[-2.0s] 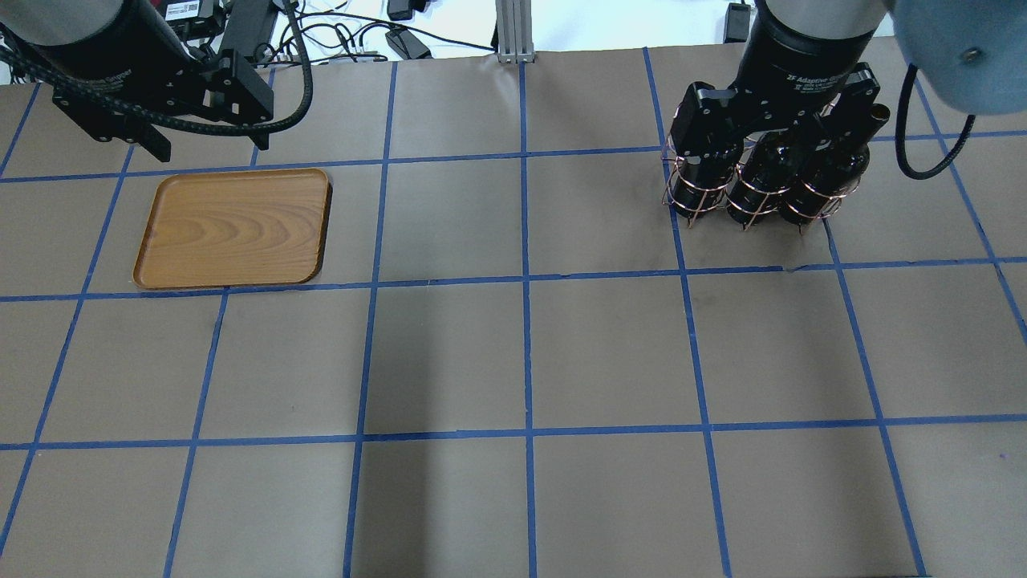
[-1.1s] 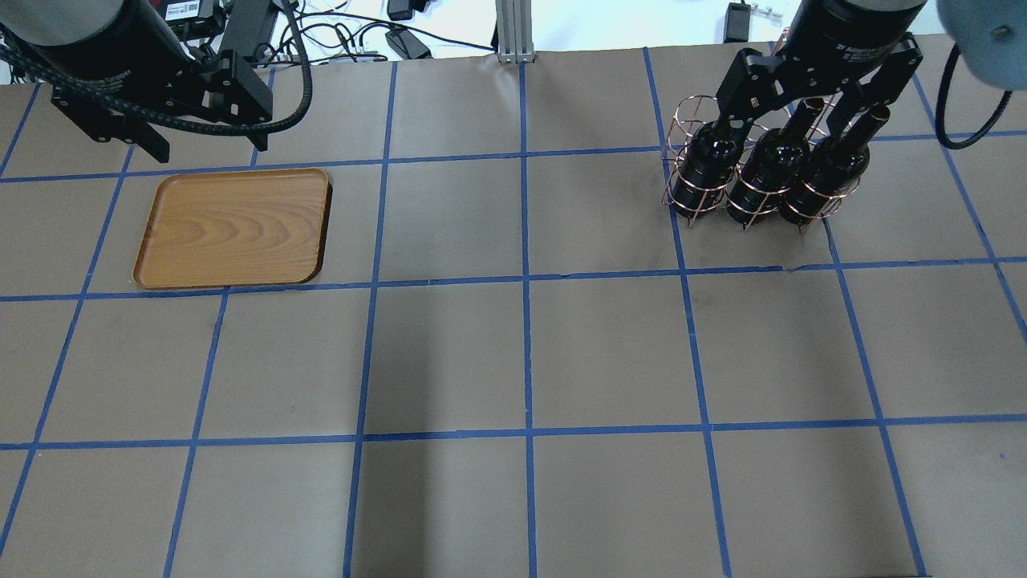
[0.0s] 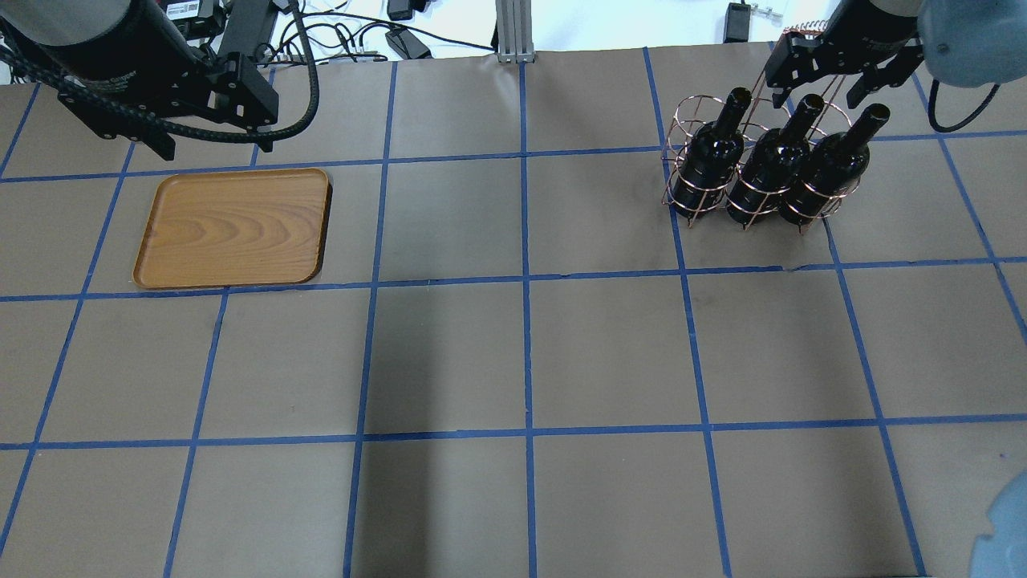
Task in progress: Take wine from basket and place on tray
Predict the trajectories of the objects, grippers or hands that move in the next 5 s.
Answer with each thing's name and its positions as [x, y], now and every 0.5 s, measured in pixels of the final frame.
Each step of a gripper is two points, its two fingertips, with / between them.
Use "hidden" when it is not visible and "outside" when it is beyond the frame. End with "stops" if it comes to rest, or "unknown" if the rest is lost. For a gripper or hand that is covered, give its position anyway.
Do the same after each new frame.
dark wine bottle: [773, 164] [773, 164] [773, 164] [774, 163] [775, 158] [800, 125] [727, 154] [601, 219] [490, 277] [475, 297] [462, 313]
robot's left gripper: [176, 152]/[266, 143] [173, 160]/[263, 154] [163, 163]/[255, 158] [158, 163]/[251, 159] [160, 163]/[252, 158] [158, 162]/[251, 157] [155, 162]/[249, 157] [150, 162]/[244, 157] [148, 163]/[241, 158] [144, 163]/[238, 158] [136, 163]/[230, 158]
robot's right gripper: [783, 96]/[854, 97] [777, 97]/[840, 98] [777, 106]/[832, 106] [784, 120]/[822, 120] [791, 119]/[815, 118] [822, 67]/[849, 65] [835, 50]/[869, 48] [626, 143]/[659, 145] [467, 237]/[496, 239] [441, 264]/[467, 266] [445, 270]/[471, 273]

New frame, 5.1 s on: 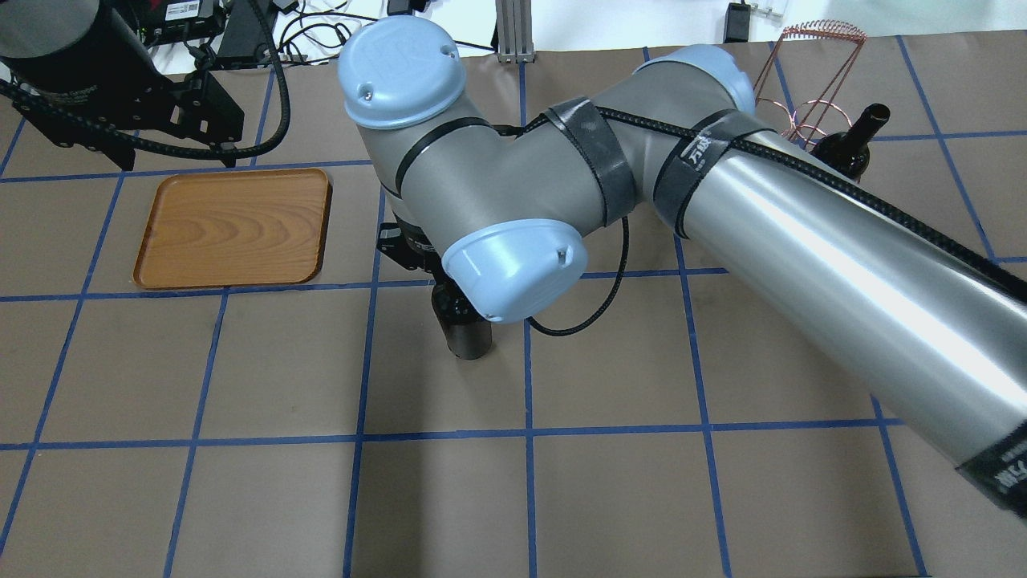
dark wine bottle: [462, 313] [465, 318] [465, 318] [465, 318] [465, 318] [465, 318] [447, 305] [401, 270] [344, 232] [223, 173] [201, 178]
robot's left gripper: [135, 163]/[229, 159] [134, 163]/[229, 158] [139, 165]/[233, 160] [177, 172]/[268, 165] [324, 192]/[409, 193] [408, 259]/[483, 260] [425, 281]/[485, 282] [431, 274]/[457, 275] [306, 192]/[331, 194] [175, 134]/[198, 137] [143, 141]/[165, 141]
robot's right gripper: [446, 271]/[471, 273] [444, 275]/[480, 278] [440, 236]/[515, 239] [612, 164]/[694, 156] [695, 152]/[783, 141] [700, 180]/[788, 170] [706, 180]/[793, 170] [714, 211]/[801, 204] [719, 222]/[807, 216] [729, 191]/[820, 184] [732, 185]/[825, 180]

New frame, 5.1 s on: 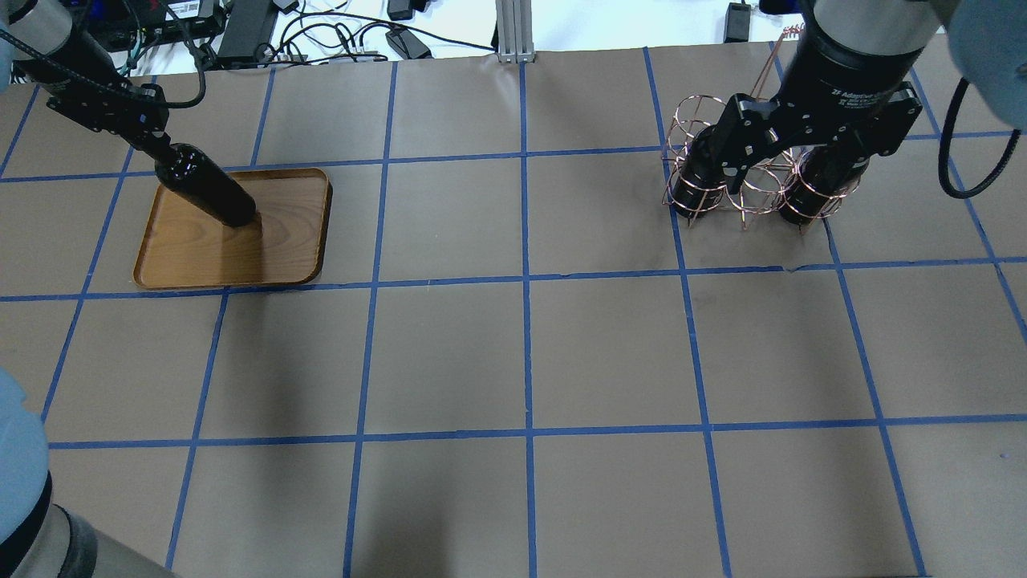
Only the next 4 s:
robot's left gripper: [143, 143]/[164, 143] [142, 154]/[164, 153] [130, 150]/[163, 150] [73, 115]/[146, 115] [129, 131]/[218, 129] [233, 137]/[322, 140] [221, 138]/[309, 127] [206, 161]/[295, 153] [197, 159]/[287, 153]
robot's right gripper: [732, 186]/[825, 181] [734, 189]/[827, 185] [734, 186]/[827, 181] [733, 183]/[825, 178] [731, 183]/[823, 178] [731, 157]/[822, 152] [730, 144]/[821, 138] stops

